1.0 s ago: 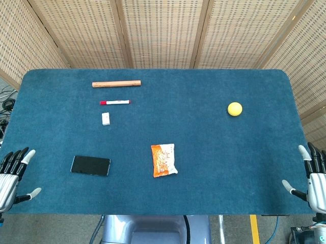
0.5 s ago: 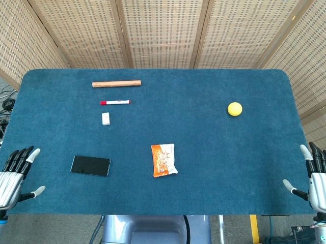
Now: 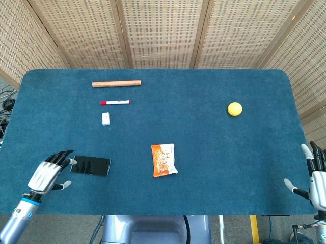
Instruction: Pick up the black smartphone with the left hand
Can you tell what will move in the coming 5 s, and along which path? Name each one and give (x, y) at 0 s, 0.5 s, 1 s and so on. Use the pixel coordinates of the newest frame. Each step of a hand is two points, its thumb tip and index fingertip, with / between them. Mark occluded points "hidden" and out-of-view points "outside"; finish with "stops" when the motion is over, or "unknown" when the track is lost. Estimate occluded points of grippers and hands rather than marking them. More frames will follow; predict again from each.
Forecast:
black smartphone with teal back: (91, 166) (91, 166) (91, 166) (91, 166) (91, 165) (91, 165) (91, 164) (91, 159) (90, 146) (88, 135) (87, 134)
left robot hand: (71, 182)/(76, 163) (84, 181)/(90, 165) (87, 177)/(96, 161) (91, 175)/(99, 161) (92, 176)/(100, 162) (91, 175)/(98, 161) (92, 173)/(98, 159) (91, 167)/(98, 155) (88, 149)/(93, 140) (79, 134)/(80, 118) (72, 131)/(69, 106)

